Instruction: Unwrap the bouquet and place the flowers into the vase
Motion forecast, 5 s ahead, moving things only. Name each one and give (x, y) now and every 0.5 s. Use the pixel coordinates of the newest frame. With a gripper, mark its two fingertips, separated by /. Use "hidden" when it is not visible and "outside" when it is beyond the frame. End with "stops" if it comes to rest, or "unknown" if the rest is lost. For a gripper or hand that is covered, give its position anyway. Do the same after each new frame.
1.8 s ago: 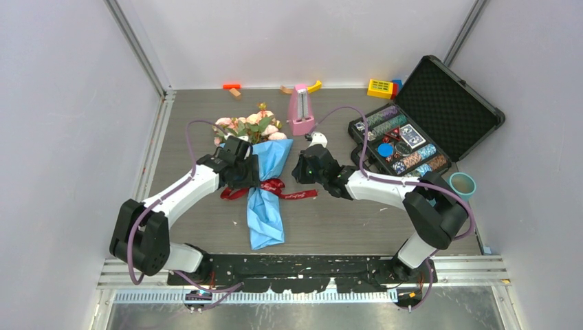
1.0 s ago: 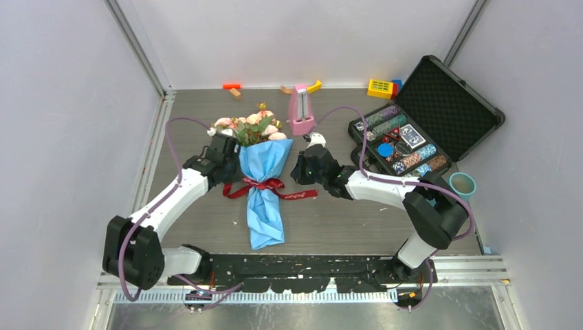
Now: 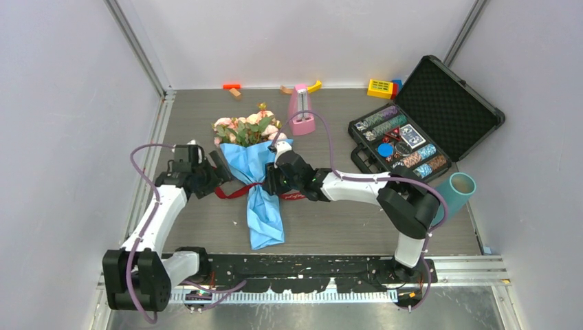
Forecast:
robot's left gripper: (214, 189)/(233, 177) (238, 189)/(253, 178) (243, 185)/(249, 181) (240, 187)/(248, 183) (232, 187)/(249, 179) (243, 193)/(255, 186) (248, 197)/(253, 194) (247, 195)/(253, 191) (245, 195)/(257, 189) (253, 200)/(256, 199) (253, 199)/(254, 199)
robot's right gripper: (264, 187)/(270, 184) (265, 183)/(265, 183) (282, 170)/(282, 170) (315, 172)/(315, 172) (315, 169)/(330, 169) (285, 171)/(294, 168) (259, 181)/(263, 179) (258, 185)/(261, 183) (258, 186)/(261, 185) (262, 185)/(262, 185) (263, 174)/(263, 174)

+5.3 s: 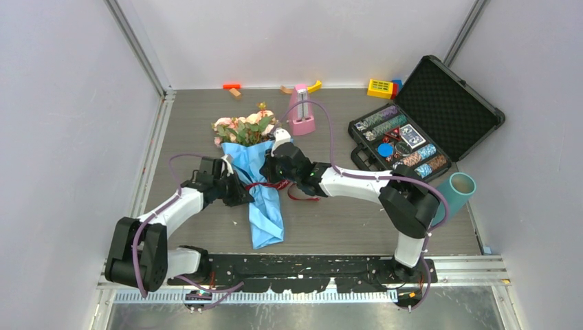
robot's right gripper: (261, 171)/(261, 171) (261, 180)/(262, 180) (258, 185)/(261, 183) (256, 186)/(259, 184) (259, 183)/(259, 183) (264, 173)/(264, 173) (257, 182)/(260, 181) (257, 177)/(261, 174) (255, 185)/(259, 182) (253, 187)/(257, 184) (254, 184)/(254, 184)

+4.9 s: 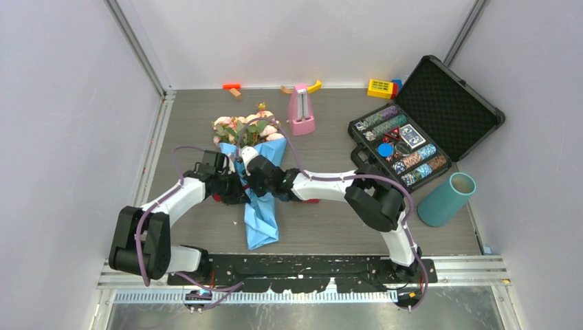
robot's right gripper: (252, 186)/(254, 185) (260, 180)/(260, 180) (266, 176)/(266, 176) (270, 175)/(270, 175) (272, 172)/(274, 172) (265, 175)/(270, 173) (262, 181)/(268, 178) (260, 181)/(264, 179) (263, 178)/(263, 178) (269, 171)/(269, 171) (270, 176)/(272, 175)

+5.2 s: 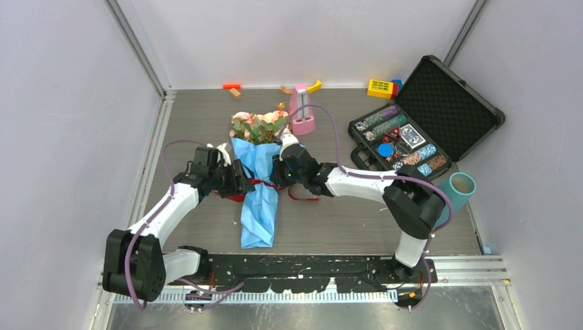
robot's left gripper: (242, 192)/(254, 188) (250, 183)/(262, 180) (252, 181)/(265, 180) (254, 182)/(262, 183) (257, 182)/(258, 182) (256, 183)/(257, 183) (256, 185)/(256, 184) (254, 187)/(254, 187) (254, 186)/(254, 186) (251, 190)/(251, 190) (250, 191)/(251, 191)
robot's right gripper: (271, 179)/(274, 177) (268, 185)/(274, 182) (270, 187)/(274, 186) (271, 187)/(273, 186) (272, 186)/(272, 186) (274, 184)/(274, 184) (276, 184)/(276, 184) (280, 182)/(287, 180) (270, 192)/(280, 187) (273, 189)/(273, 189) (269, 184)/(269, 184)

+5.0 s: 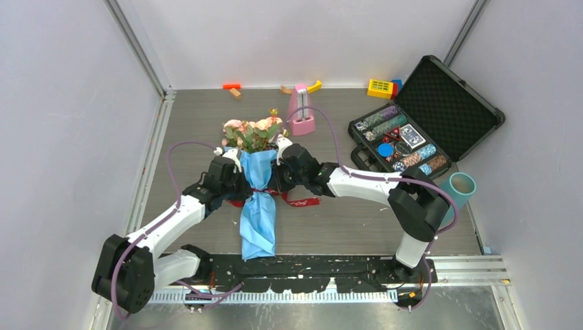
robot's right gripper: (269, 185)/(269, 185) (262, 181)/(262, 181) (258, 208)/(258, 208) (263, 199)/(268, 197) (269, 187)/(272, 185) (261, 194)/(264, 193) (259, 197)/(263, 194) (259, 193)/(261, 191) (261, 190)/(261, 190) (263, 189)/(263, 189) (267, 191)/(267, 191)

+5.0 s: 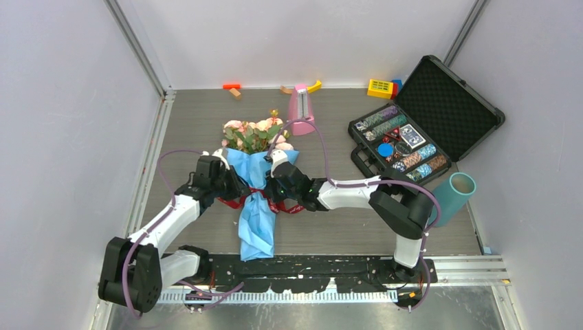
robot's left gripper: (247, 191)/(249, 190) (245, 192)/(254, 189) (249, 194)/(261, 190) (247, 192)/(260, 189) (247, 197)/(256, 195) (251, 197)/(259, 194) (251, 194)/(259, 191) (250, 192)/(259, 190) (256, 192)/(259, 191) stops
robot's right gripper: (266, 191)/(266, 191) (268, 191)/(268, 191) (268, 192)/(268, 192) (268, 192)/(268, 192) (268, 192)/(268, 192) (268, 192)/(268, 192) (268, 192)/(268, 192) (269, 192)/(269, 192) (270, 192)/(270, 192) (273, 188)/(273, 188) (277, 190)/(282, 188)

